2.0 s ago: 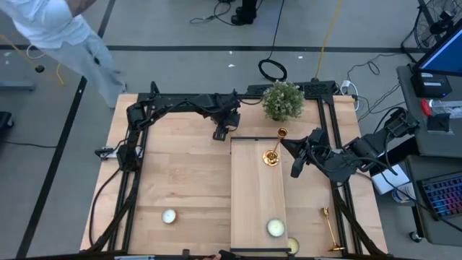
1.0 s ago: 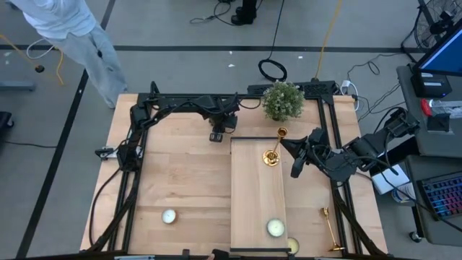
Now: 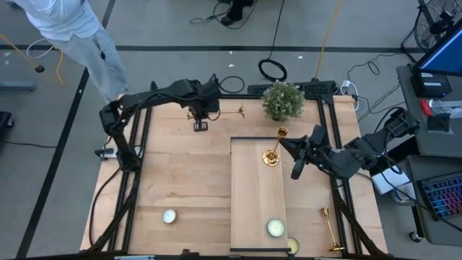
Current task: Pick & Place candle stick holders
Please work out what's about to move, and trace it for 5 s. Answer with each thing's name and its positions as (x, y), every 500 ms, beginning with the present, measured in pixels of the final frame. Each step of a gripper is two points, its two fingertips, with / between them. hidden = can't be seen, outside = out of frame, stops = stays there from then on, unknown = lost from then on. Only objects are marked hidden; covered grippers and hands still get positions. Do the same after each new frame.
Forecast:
tall gold candlestick holder: (216, 113) (208, 108) (196, 120) (199, 151) (211, 202) (225, 210) (234, 205) (238, 209) (236, 204) (256, 186) (248, 192)
robot's left gripper: (205, 115)/(205, 115) (197, 112)/(197, 113) (185, 124)/(186, 124) (183, 157)/(183, 157) (202, 212)/(202, 213) (211, 212)/(211, 213) (218, 206)/(218, 207) (224, 209)/(224, 210) (222, 208)/(222, 209) (246, 199)/(246, 200) (242, 210)/(242, 210)
robot's right gripper: (280, 138)/(280, 138) (280, 134)/(280, 134) (285, 135)/(285, 135) (298, 152)/(298, 152) (299, 164)/(299, 164) (298, 186)/(297, 183) (279, 206)/(275, 192) (273, 206)/(269, 191) (288, 191)/(282, 174) (290, 181)/(287, 163) (288, 182)/(286, 163)

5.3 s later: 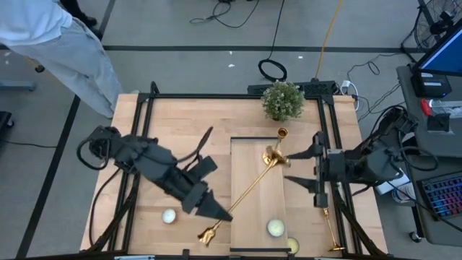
tall gold candlestick holder: (243, 196) (224, 225) (222, 213) (239, 201) (244, 198) (245, 199) (246, 199) (248, 200) (250, 204) (252, 202) (268, 189)
robot's left gripper: (233, 219)/(233, 219) (216, 242)/(217, 242) (213, 222)/(214, 222) (230, 205)/(231, 205) (234, 206)/(235, 205) (234, 206)/(235, 205) (233, 207)/(234, 207) (242, 195)/(245, 194) (235, 198)/(238, 197) (226, 193)/(228, 193) (244, 168)/(245, 171)
robot's right gripper: (284, 177)/(284, 159) (274, 188)/(275, 168) (266, 212)/(265, 191) (262, 207)/(262, 186) (251, 212)/(249, 193) (250, 207)/(248, 194) (249, 204)/(249, 202) (251, 204)/(251, 203) (252, 208)/(252, 207) (254, 210)/(254, 209) (271, 199)/(271, 198)

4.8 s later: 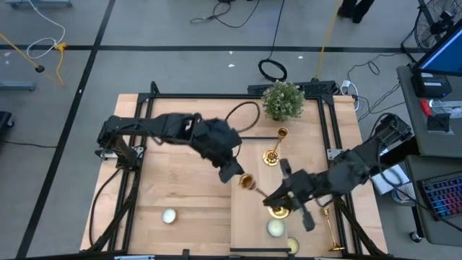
tall gold candlestick holder: (263, 195) (278, 178) (278, 176) (273, 173) (268, 169) (263, 166) (260, 167) (257, 167) (253, 152) (250, 133) (241, 138)
robot's left gripper: (242, 172)/(244, 175) (243, 157)/(243, 158) (257, 172)/(260, 184) (266, 161)/(269, 181) (272, 166)/(273, 186) (273, 171)/(273, 182) (274, 174)/(274, 176) (266, 177)/(266, 178) (253, 153)/(253, 154) (252, 134)/(253, 134) (247, 139)/(248, 140)
robot's right gripper: (263, 203)/(263, 203) (274, 189)/(273, 188) (271, 188)/(271, 187) (267, 189)/(266, 188) (262, 180)/(262, 180) (259, 180)/(259, 180) (259, 183)/(259, 180) (259, 182)/(257, 167) (272, 170)/(271, 150) (285, 189)/(281, 168) (292, 189)/(290, 168)

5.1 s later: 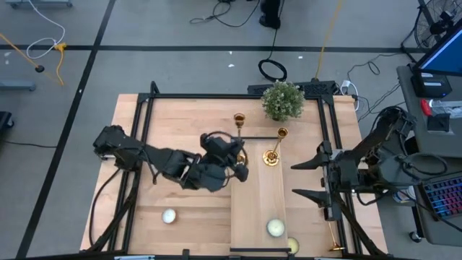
tall gold candlestick holder: (240, 139) (246, 141) (250, 142) (247, 142) (245, 142) (246, 143) (248, 146) stops
robot's left gripper: (244, 141)/(245, 141) (243, 146)/(244, 146) (252, 140)/(252, 140) (233, 135)/(234, 135) (245, 140)/(246, 141) (249, 139)/(249, 140) (249, 142)/(250, 143) (254, 147)/(254, 147) stops
robot's right gripper: (292, 189)/(291, 168) (292, 184)/(292, 163) (296, 177)/(297, 157) (300, 174)/(301, 154) (300, 170)/(301, 150) stops

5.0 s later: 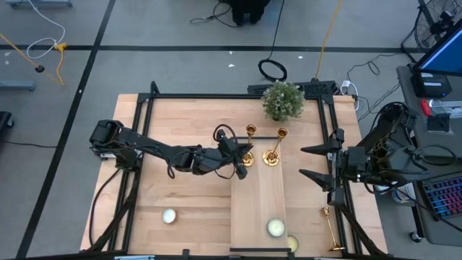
robot's left gripper: (251, 146)/(252, 147) (250, 148)/(251, 149) (246, 146)/(247, 146) (247, 147)/(247, 147) (248, 147)/(248, 148) (246, 148)/(248, 150) (245, 149)/(248, 153) (243, 145)/(247, 151) (240, 141)/(246, 149) (242, 144)/(247, 151) (237, 144)/(244, 154)

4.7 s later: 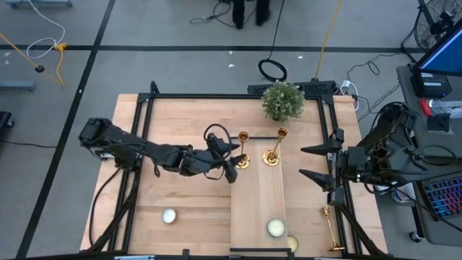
robot's left gripper: (241, 146)/(247, 154) (235, 150)/(241, 159) (223, 174)/(225, 177) (231, 172)/(231, 172) (236, 170)/(236, 170) (236, 169)/(236, 170) (241, 170)/(241, 170) (241, 168)/(241, 168) stops
robot's right gripper: (299, 169)/(300, 150) (299, 169)/(301, 150) (285, 169)/(289, 154) (279, 167)/(279, 167) (276, 166)/(276, 166) stops

